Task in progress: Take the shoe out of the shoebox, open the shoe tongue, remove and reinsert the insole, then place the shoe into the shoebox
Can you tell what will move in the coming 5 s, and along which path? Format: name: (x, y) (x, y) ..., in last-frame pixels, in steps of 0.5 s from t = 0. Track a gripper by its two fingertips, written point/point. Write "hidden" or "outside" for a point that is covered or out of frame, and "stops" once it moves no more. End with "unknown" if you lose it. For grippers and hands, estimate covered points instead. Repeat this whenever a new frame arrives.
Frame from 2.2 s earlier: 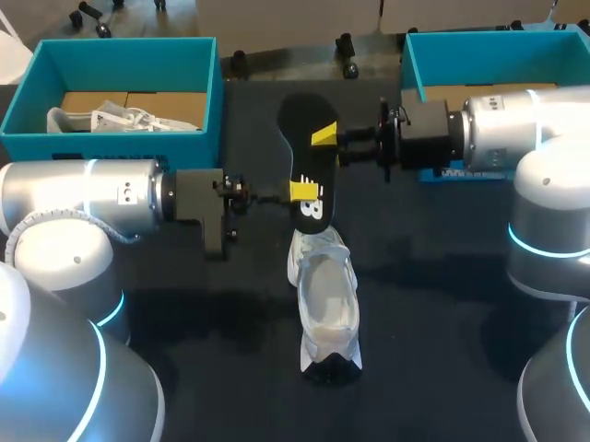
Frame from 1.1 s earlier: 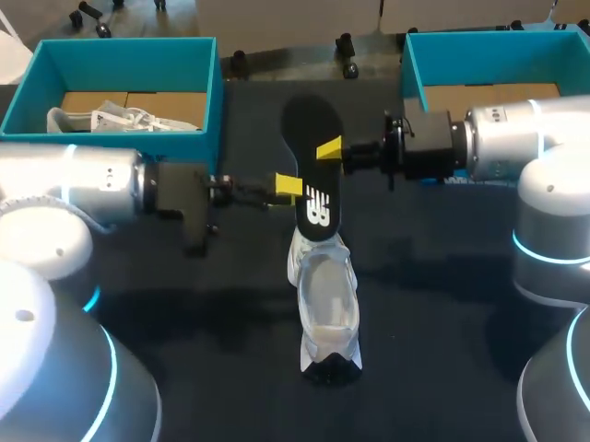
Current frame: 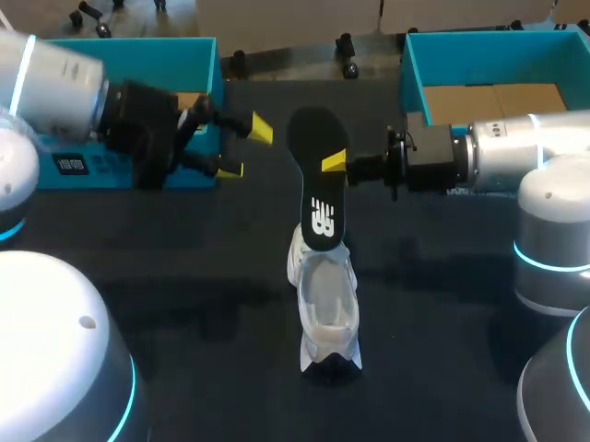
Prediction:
robot's left gripper: (269, 138)/(242, 169) (290, 83)/(250, 116) (308, 65)/(261, 97) (335, 60)/(278, 78) (354, 62)/(294, 69) (362, 59)/(301, 66) (319, 64)/(262, 84) (287, 83)/(240, 119) (273, 78)/(242, 127) (261, 102)/(239, 149) (258, 125)/(242, 171)

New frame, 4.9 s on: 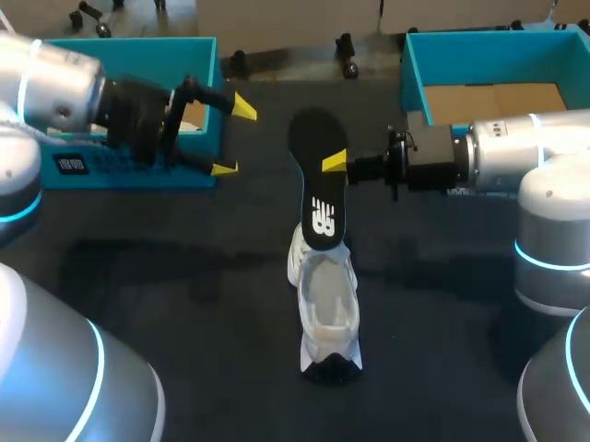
robot's left gripper: (255, 121)/(238, 167) (275, 128)/(265, 175) (279, 126)/(269, 173) (299, 131)/(294, 177) (302, 132)/(299, 178) (310, 143)/(311, 173) (315, 147)/(315, 167) (319, 148)/(319, 162) (320, 150)/(320, 159) stops

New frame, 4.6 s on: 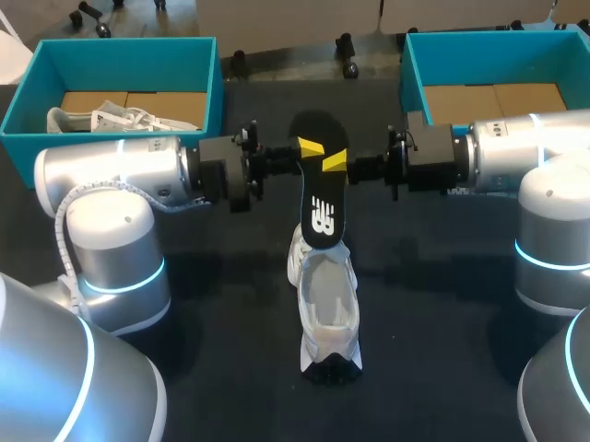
black insole with white logo: (321, 177) (314, 181) (291, 201) (278, 219) (262, 235) (249, 260) (246, 286) (242, 303) (239, 331) (245, 349) (255, 360)
robot's left gripper: (322, 152)/(322, 155) (320, 154)/(320, 157) (294, 173)/(294, 176) (277, 187)/(276, 190) (273, 222)/(272, 226) (264, 229)/(262, 232) (259, 270)/(257, 274) (260, 279)/(258, 283) (261, 325)/(259, 329) (273, 339)/(271, 343) (282, 347)/(280, 351)
robot's right gripper: (323, 169)/(323, 170) (324, 166)/(327, 174) (351, 167)/(369, 191) (367, 168)/(386, 192) (388, 205)/(405, 201) (398, 228)/(401, 198) (413, 281)/(405, 235) (417, 289)/(407, 241) (401, 334)/(390, 281) (396, 344)/(385, 291) (395, 344)/(385, 293)

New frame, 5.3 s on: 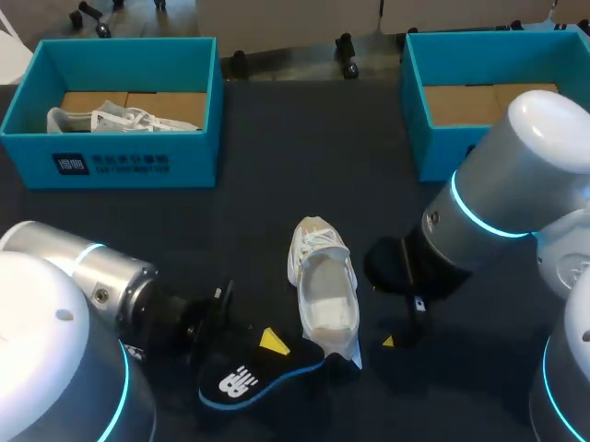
black insole with white logo: (258, 370) (275, 375) (279, 371) (283, 366) (287, 364) (291, 361) (302, 355) (317, 345) (333, 336) (336, 329) (332, 324)
robot's left gripper: (286, 356)/(284, 361) (299, 359)/(298, 363) (309, 356)/(308, 360) (307, 351)/(306, 355) (303, 344)/(302, 349) (310, 343)/(309, 347) (325, 340)/(324, 345) (329, 330)/(328, 334) (344, 322)/(343, 327) (348, 316)/(348, 320) (339, 309)/(339, 313)
robot's right gripper: (390, 343)/(381, 293) (385, 344)/(376, 294) (384, 344)/(376, 294) (385, 344)/(378, 295) (383, 333)/(377, 285) (379, 328)/(373, 283) stops

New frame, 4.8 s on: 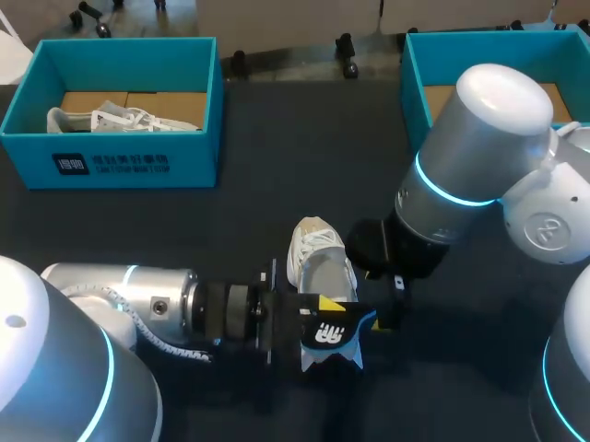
black insole with white logo: (336, 325) (326, 323) (322, 324) (322, 324) (322, 323) (325, 323) (328, 323) (332, 322) (336, 320) (335, 315) (334, 322)
robot's left gripper: (344, 313)/(344, 317) (333, 310)/(332, 314) (331, 313)/(331, 317) (331, 314)/(330, 318) (332, 312)/(332, 316) (333, 310)/(333, 313) (335, 307)/(335, 311) (336, 307)/(336, 310) (338, 303)/(338, 307) (340, 302)/(340, 306) (339, 301)/(339, 315)

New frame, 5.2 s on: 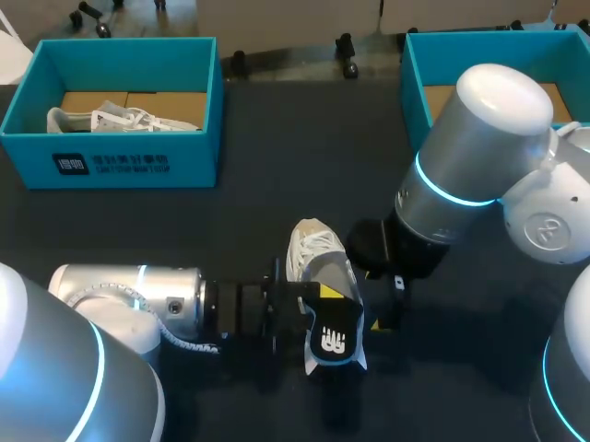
black insole with white logo: (333, 327) (333, 322) (333, 318) (332, 314) (332, 311) (332, 308) (332, 304) (331, 302) (330, 299) stops
robot's left gripper: (341, 299)/(341, 316) (343, 301)/(342, 315) (344, 311)/(344, 315) (341, 307)/(341, 311) (341, 303)/(341, 307) (344, 300)/(344, 309) (343, 298)/(342, 313) (345, 309)/(345, 313) (341, 304)/(341, 308) (347, 301)/(346, 307) (340, 303)/(339, 315)

